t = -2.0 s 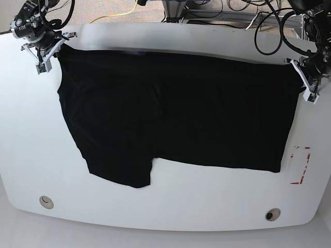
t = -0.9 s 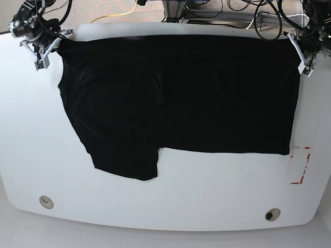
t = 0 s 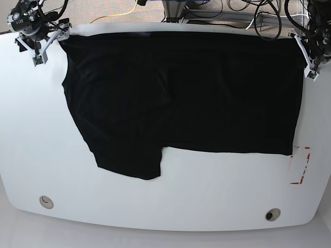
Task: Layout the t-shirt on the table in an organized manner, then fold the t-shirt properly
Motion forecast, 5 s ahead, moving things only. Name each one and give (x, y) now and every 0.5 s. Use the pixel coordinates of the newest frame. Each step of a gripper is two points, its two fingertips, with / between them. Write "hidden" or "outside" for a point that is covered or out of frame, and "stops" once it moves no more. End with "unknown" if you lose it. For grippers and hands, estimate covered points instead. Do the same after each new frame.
robot's left gripper: (309, 59)/(298, 54) (315, 60)/(305, 55) (323, 83)/(312, 79) (318, 125)/(307, 121) (291, 156)/(280, 153) (285, 157)/(275, 157) (286, 155)/(277, 155) (291, 159)/(282, 159) (302, 161)/(292, 161) (302, 149)/(293, 151) (303, 148)/(295, 150)
robot's right gripper: (64, 43)/(41, 48) (64, 39)/(40, 43) (47, 62)/(24, 66) (57, 94)/(34, 96) (63, 131)/(41, 131) (79, 138)/(60, 136) (90, 141)/(72, 137) (108, 144)/(89, 142) (103, 140)/(102, 140) stops

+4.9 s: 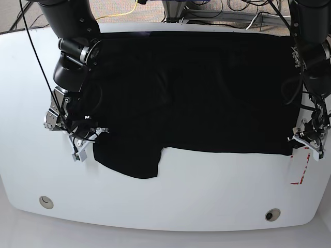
black t-shirt: (179, 96) (179, 96) (179, 96) (177, 96) (175, 97) (174, 96) (173, 86) (175, 77) (176, 71) (176, 69) (176, 68)
robot's left gripper: (304, 147)/(296, 150) (293, 149)/(284, 151) (289, 150)/(280, 152) (284, 151)/(283, 151) (285, 155)/(284, 155) (287, 154)/(287, 154) (290, 133)/(290, 133) (289, 113)/(289, 113) (287, 102)/(285, 101) (298, 101)/(288, 96) (301, 107)/(290, 101)
robot's right gripper: (103, 140)/(102, 140) (103, 140)/(102, 140) (103, 140)/(102, 140) (100, 139)/(100, 139) (91, 143)/(91, 143) (76, 149)/(75, 149) (61, 130)/(61, 130) (64, 102)/(63, 102) (73, 79)/(72, 79) (75, 73)/(55, 78) (67, 94)/(41, 98)

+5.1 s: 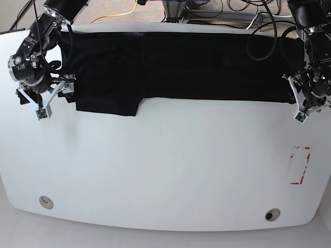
robot's left gripper: (301, 108)/(291, 101) (301, 110)/(291, 104) (301, 110)/(291, 104) (301, 111)/(291, 104) (301, 114)/(291, 107) (301, 114)/(290, 108) (300, 114)/(290, 108) (298, 113)/(288, 107) (292, 113)/(281, 106) stops
robot's right gripper: (70, 96)/(43, 101) (78, 85)/(52, 89) (65, 81)/(38, 85) (69, 101)/(43, 105) (94, 110)/(72, 112) (100, 108)/(78, 109) (101, 107)/(95, 108) (105, 114)/(104, 114) (127, 102)/(126, 103) (139, 67)/(139, 68) (136, 43)/(126, 55)

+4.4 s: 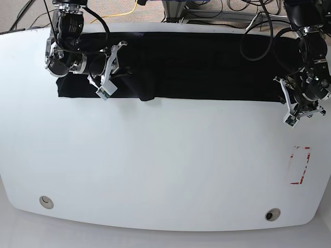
black t-shirt: (179, 66) (180, 66) (180, 66) (180, 66) (181, 68) (182, 77) (178, 85) (176, 89) (177, 89) (178, 89) (183, 90)
robot's left gripper: (292, 113)/(282, 106) (293, 112)/(283, 105) (287, 115)/(277, 107) (269, 103)/(259, 94) (261, 80)/(251, 72) (252, 95)/(243, 88) (241, 110)/(232, 103) (254, 116)/(244, 108) (290, 99)/(279, 94) (301, 80)/(290, 77) (297, 75)/(286, 73)
robot's right gripper: (138, 71)/(137, 71) (136, 49)/(129, 57) (131, 35)/(116, 56) (117, 60)/(107, 68) (106, 59)/(105, 60) (104, 77)/(103, 78) (96, 87)/(94, 87) (95, 87)/(94, 87) (96, 87)/(94, 87) (98, 87)/(96, 88) (103, 87)/(102, 88)

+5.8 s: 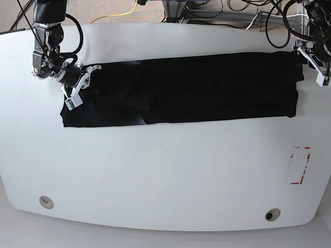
robot's left gripper: (309, 70)/(295, 68) (309, 76)/(295, 73) (298, 81)/(285, 80) (286, 88)/(285, 88) (292, 100)/(291, 100) (292, 114)/(291, 113) (296, 102)/(294, 102) (312, 110)/(303, 107) (330, 116)/(322, 114) (320, 108)/(310, 107) (316, 98)/(304, 96)

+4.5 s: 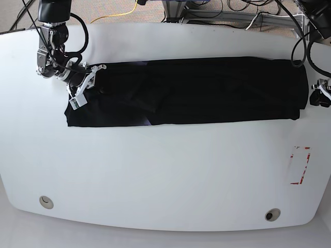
black t-shirt: (187, 92) (187, 92) (187, 92) (187, 92) (187, 92) (186, 93) (186, 93) (185, 93) (185, 93) (174, 93) (162, 93)
robot's left gripper: (321, 109)/(312, 108) (317, 98)/(304, 97) (318, 84)/(306, 85) (313, 85)/(303, 87) (303, 95)/(293, 96) (296, 98)/(286, 100) (287, 102)/(277, 102) (282, 101)/(281, 101) (282, 109)/(281, 108) (243, 102)/(242, 102) (208, 100)/(207, 99)

